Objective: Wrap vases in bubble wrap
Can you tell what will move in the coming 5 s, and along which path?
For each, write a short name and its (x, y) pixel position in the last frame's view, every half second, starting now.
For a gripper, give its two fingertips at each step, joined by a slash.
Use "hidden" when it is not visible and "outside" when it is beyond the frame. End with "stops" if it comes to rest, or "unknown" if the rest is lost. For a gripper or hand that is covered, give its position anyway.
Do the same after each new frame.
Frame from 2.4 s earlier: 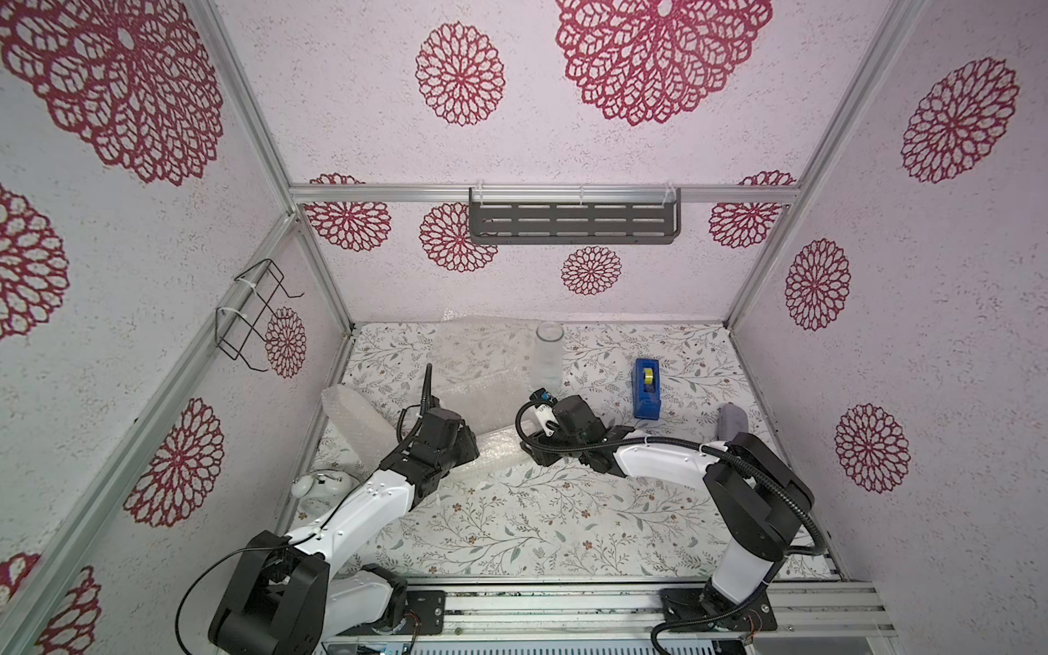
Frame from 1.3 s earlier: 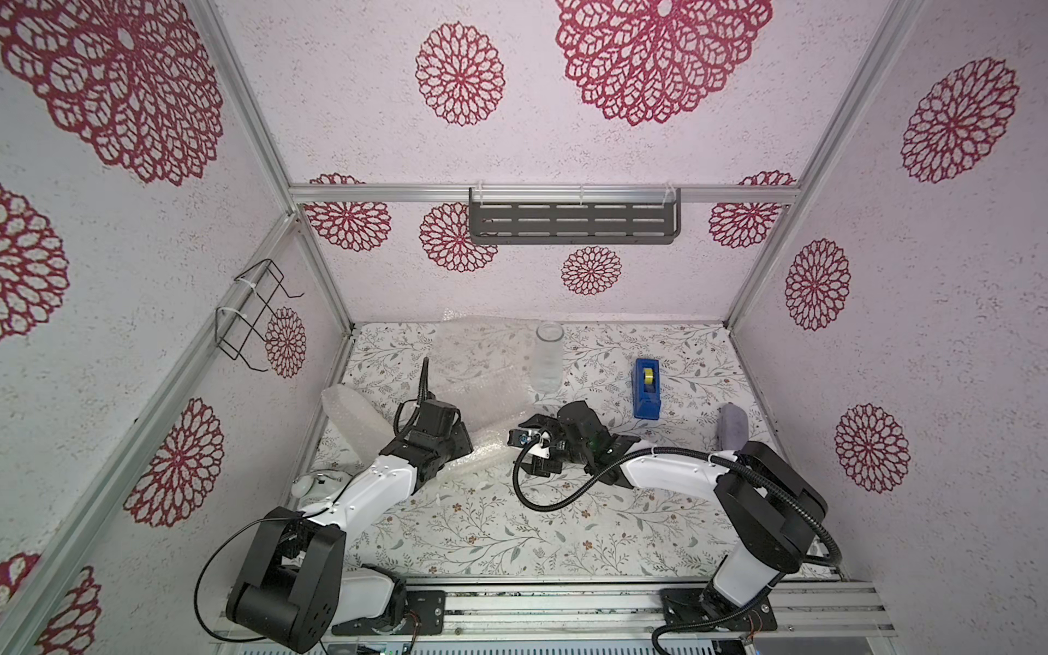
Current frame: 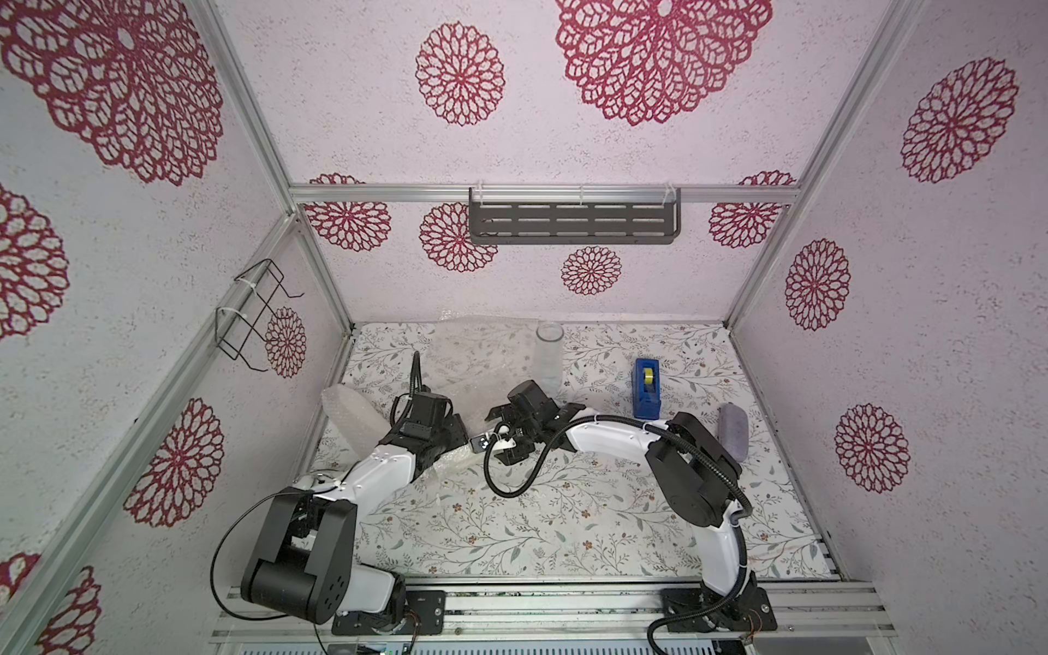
white ribbed vase: (472, 447) (469, 446) (468, 445) (475, 446) (483, 448) (492, 449) stops
robot's left gripper: (442, 437)/(464, 428) (445, 431)/(467, 423) (449, 429)/(471, 420) (462, 436)/(484, 427) (441, 430)/(472, 416) (416, 442)/(448, 426) (427, 446)/(457, 430) (441, 439)/(473, 420) stops
robot's right gripper: (500, 455)/(491, 421) (506, 452)/(497, 415) (508, 448)/(499, 414) (520, 469)/(515, 434) (517, 475)/(522, 441) (512, 472)/(523, 443) (499, 468)/(518, 445) (490, 466)/(513, 449) (488, 466)/(511, 450) (488, 477)/(514, 458) (504, 482)/(532, 461)

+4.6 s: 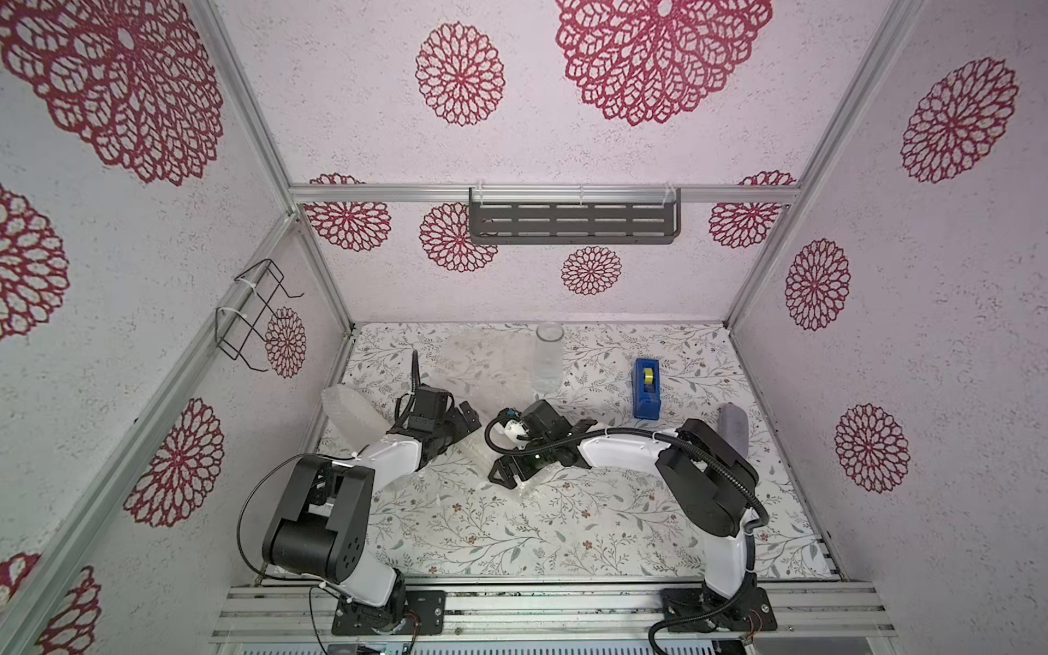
robot's right gripper: (490, 479)/(516, 460) (508, 479)/(536, 457) (524, 457)/(558, 435) (500, 470)/(529, 449) (504, 487)/(533, 468) (506, 479)/(536, 464) (505, 477)/(532, 469) (510, 475)/(534, 470) (510, 473)/(532, 470) (507, 472)/(532, 470) (519, 477)/(549, 470)

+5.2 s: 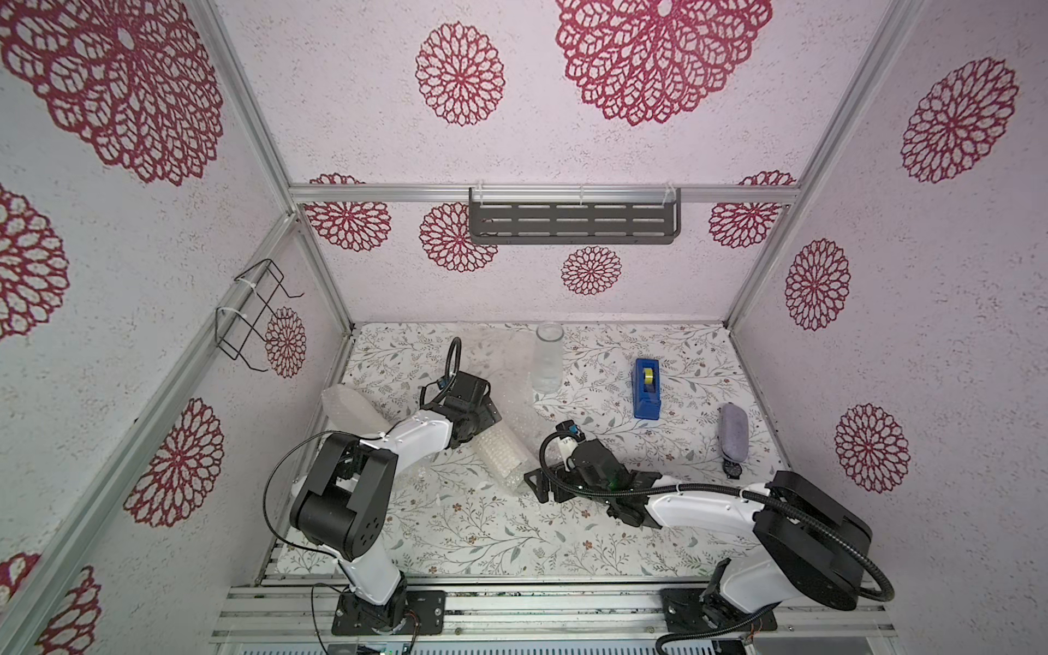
robot's left gripper: (461, 431)/(490, 412) (461, 431)/(491, 413) (465, 433)/(498, 414) (462, 428)/(496, 410) (473, 428)/(501, 413) (481, 419)/(503, 408) (481, 418)/(505, 406) (482, 417)/(507, 405) (477, 422)/(510, 405) (464, 424)/(498, 406) (472, 426)/(503, 410)
robot's right gripper: (525, 477)/(558, 466) (492, 472)/(523, 451) (495, 473)/(526, 452) (505, 466)/(530, 455) (506, 460)/(528, 457) (513, 458)/(543, 451) (509, 451)/(545, 434) (497, 458)/(530, 439) (506, 459)/(537, 446) (504, 455)/(529, 451) (501, 453)/(525, 455)

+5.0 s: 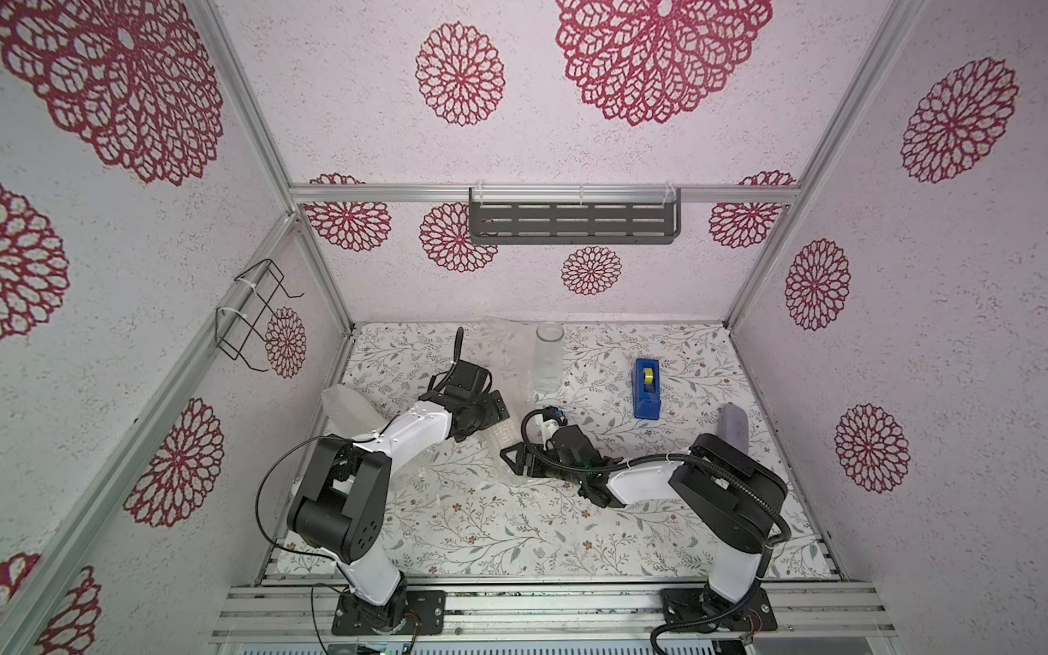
white ribbed vase: (504, 442) (504, 442) (505, 442) (506, 442) (502, 444) (495, 446) (489, 447) (486, 447) stops
robot's right gripper: (501, 453)/(525, 455) (500, 454)/(524, 456) (517, 441)/(540, 437) (534, 441)/(549, 441) (526, 440)/(529, 440) (515, 441)/(516, 440) (507, 441)/(508, 441) (500, 442)/(501, 442) (499, 441)/(500, 440) (495, 440)/(496, 440) (489, 438)/(490, 437)

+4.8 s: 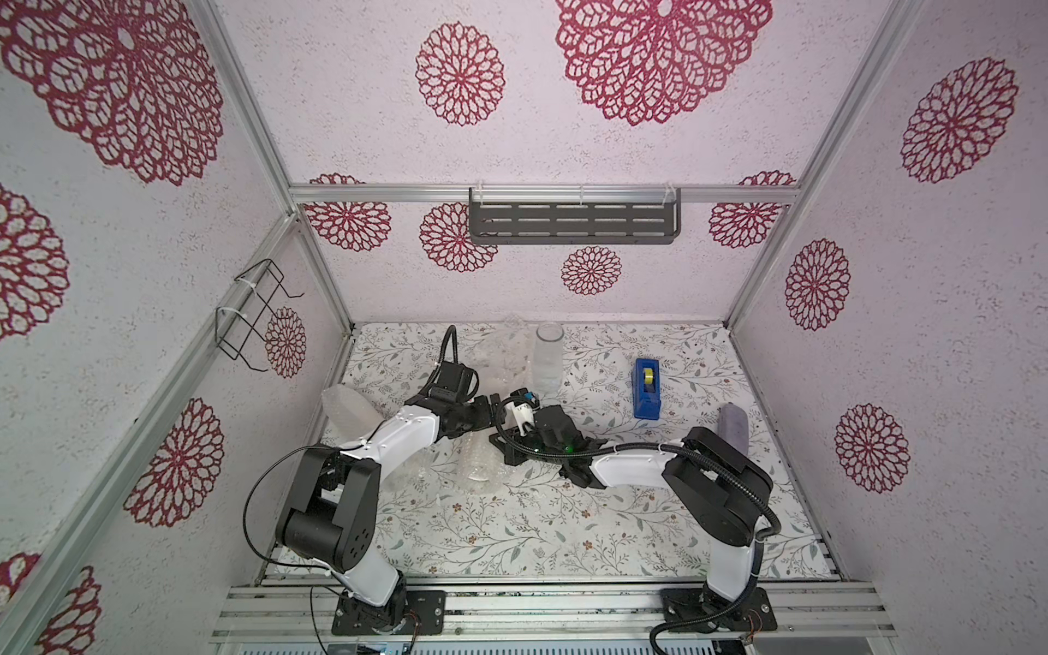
robot's right gripper: (489, 438)/(491, 438) (489, 437)/(490, 437) (487, 438)/(494, 435) (511, 417)/(522, 414) (504, 410)/(512, 408) (497, 412)/(504, 410) (494, 412)/(500, 410) (504, 413)/(515, 410) (581, 375)/(598, 371) (659, 392)/(674, 396) (657, 390)/(666, 395)

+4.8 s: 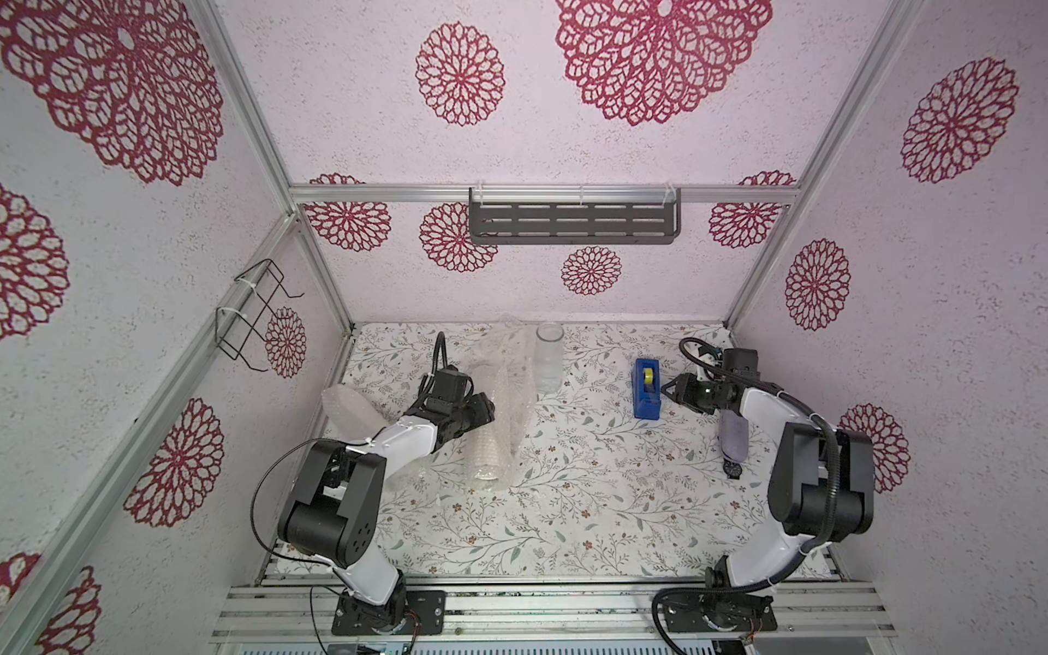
robot's right gripper: (662, 389)/(673, 394) (654, 387)/(662, 391) (649, 391)/(654, 394) (648, 391)/(650, 392) (651, 384)/(652, 385) (658, 395)/(659, 396) (645, 427)/(646, 428) (643, 427)/(643, 428) (634, 420)/(634, 421) (626, 426)/(626, 427) (577, 408)/(578, 408)

